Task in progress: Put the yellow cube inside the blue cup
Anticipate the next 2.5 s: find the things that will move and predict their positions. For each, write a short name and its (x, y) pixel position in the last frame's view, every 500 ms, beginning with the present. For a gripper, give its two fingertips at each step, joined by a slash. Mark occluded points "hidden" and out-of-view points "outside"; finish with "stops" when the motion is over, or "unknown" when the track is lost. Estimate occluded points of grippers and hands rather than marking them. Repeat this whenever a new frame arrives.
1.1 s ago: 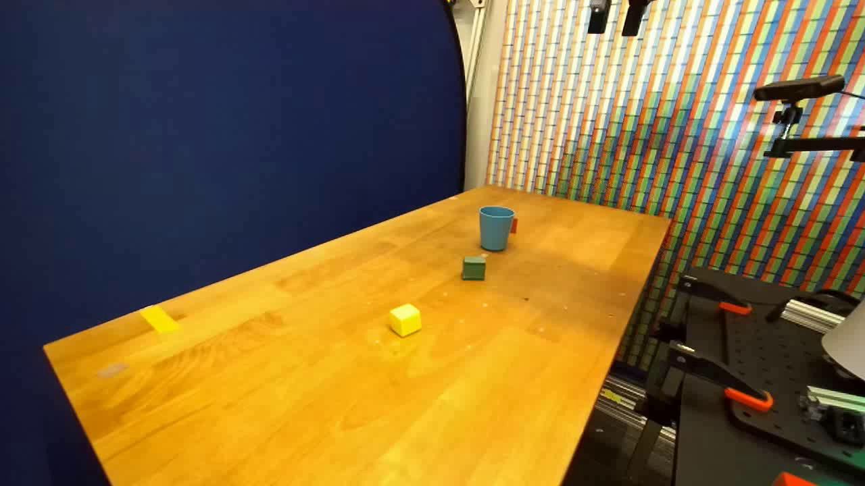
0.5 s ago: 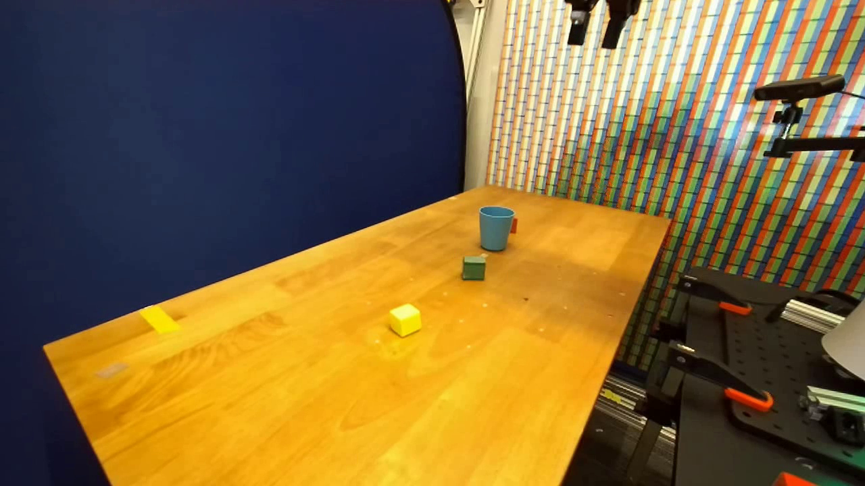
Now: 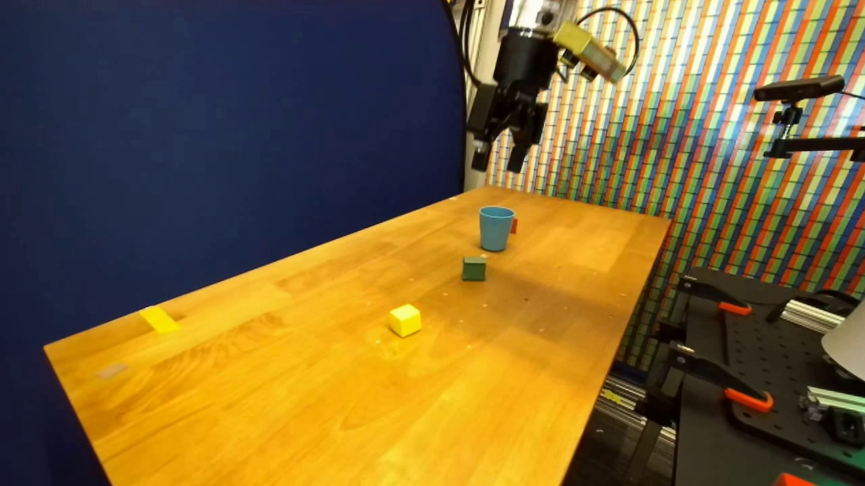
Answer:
yellow cube: (406, 320) (406, 320) (406, 320) (413, 302) (434, 248) (456, 194)
gripper: (512, 170)/(481, 170) (458, 262)/(428, 276) (429, 296)/(401, 319) (414, 315)/(399, 333) (415, 268)/(401, 280) (455, 178)/(439, 185)

